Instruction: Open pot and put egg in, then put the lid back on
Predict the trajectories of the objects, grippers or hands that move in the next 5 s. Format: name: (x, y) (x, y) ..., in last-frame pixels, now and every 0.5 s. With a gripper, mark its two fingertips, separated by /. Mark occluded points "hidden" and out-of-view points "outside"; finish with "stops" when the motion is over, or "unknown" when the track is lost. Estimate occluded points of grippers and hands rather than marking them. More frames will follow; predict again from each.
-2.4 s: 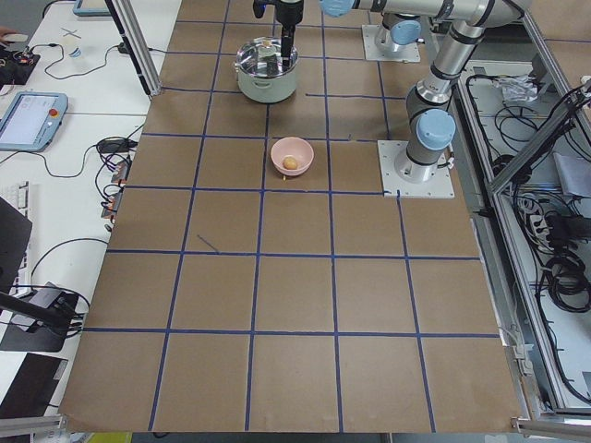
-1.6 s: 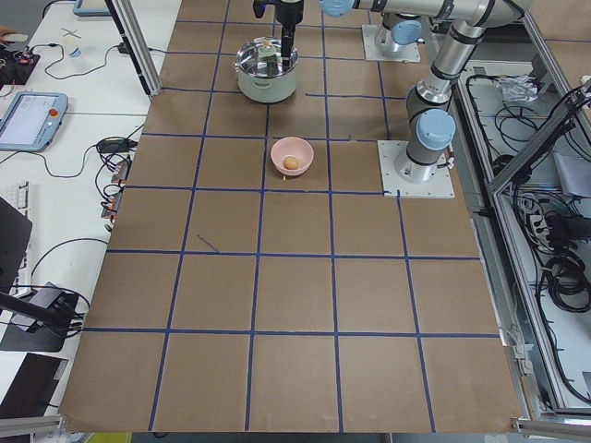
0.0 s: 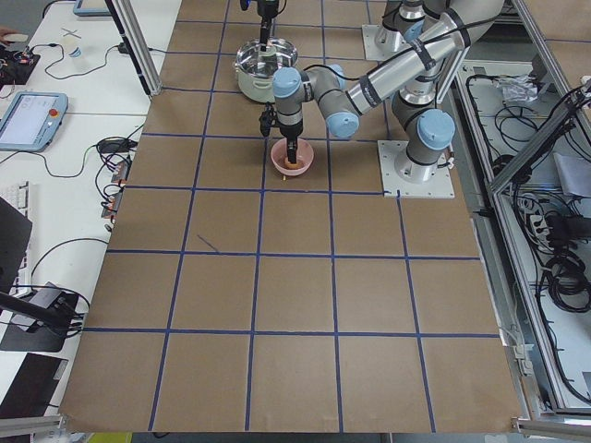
glass pot lid: (267, 56) (267, 56) (267, 56) (264, 46) (262, 21) (260, 0) hidden hidden hidden hidden (264, 0)
robot's left gripper: (294, 162)/(295, 143) (296, 165)/(296, 145) (295, 165)/(295, 145) (295, 166)/(295, 146) (298, 167)/(298, 147) (299, 167)/(299, 147) (296, 167)/(296, 147) (292, 167)/(292, 147) (290, 167)/(290, 147) (288, 170)/(288, 150) (287, 171)/(287, 152)
robot's right gripper: (262, 51)/(265, 39) (263, 53)/(266, 42) (264, 54)/(266, 47) (261, 44)/(262, 37) (256, 12)/(258, 5) outside outside stops

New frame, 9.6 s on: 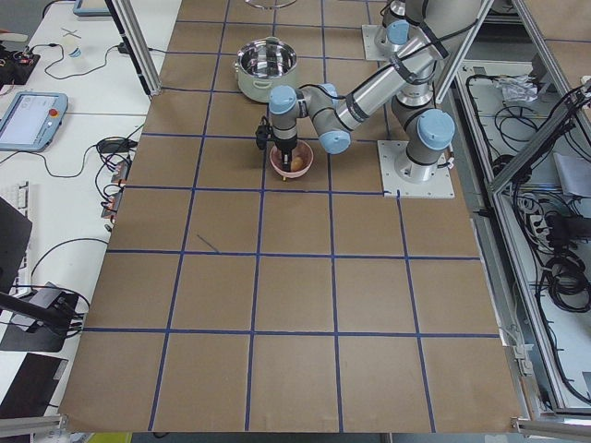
brown egg: (295, 164) (295, 164) (295, 164) (294, 164) (294, 164) (294, 163) (293, 161) (293, 159) (291, 146) (285, 115) (273, 77)
robot's left gripper: (288, 172)/(289, 160) (288, 172)/(288, 160) (289, 172)/(289, 160) (290, 172)/(290, 160) (294, 171)/(293, 159) (294, 171)/(294, 159) (294, 170)/(294, 161) (294, 169)/(293, 160) (293, 158)/(293, 148) (283, 118)/(283, 108) (267, 74)/(269, 66)

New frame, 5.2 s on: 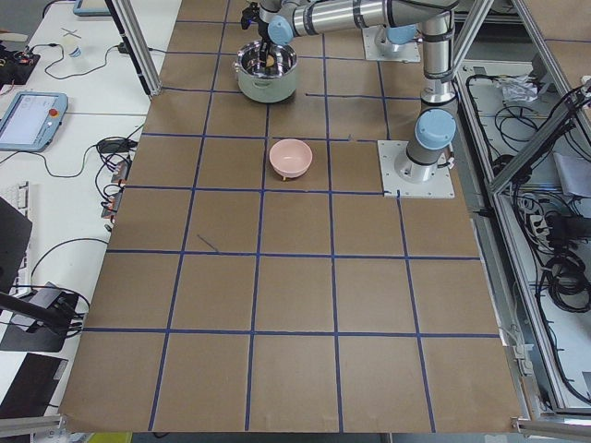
brown egg: (268, 61) (267, 65) (267, 70) (267, 74) hidden hidden hidden hidden hidden hidden hidden
glass pot lid: (271, 0) (271, 0) (271, 0) (271, 0) (268, 15) (266, 32) (265, 45) (269, 51) stops
robot's left gripper: (263, 66)/(266, 59) (262, 69)/(265, 62) (261, 66)/(268, 54) (274, 54)/(281, 39) (288, 62)/(292, 45) (294, 63)/(296, 45) stops
robot's right gripper: outside outside outside outside outside (262, 25)/(264, 19) (262, 40)/(265, 34) (266, 46)/(268, 39) stops

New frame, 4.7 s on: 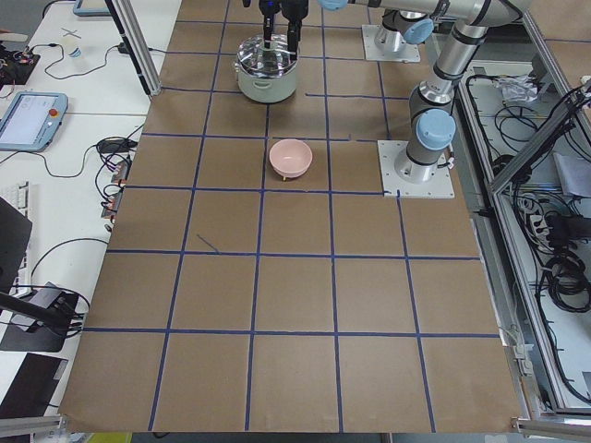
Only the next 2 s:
robot's right gripper: (266, 48)/(267, 41) (266, 49)/(267, 42) (266, 49)/(267, 41) (261, 38)/(263, 26) (263, 6)/outside

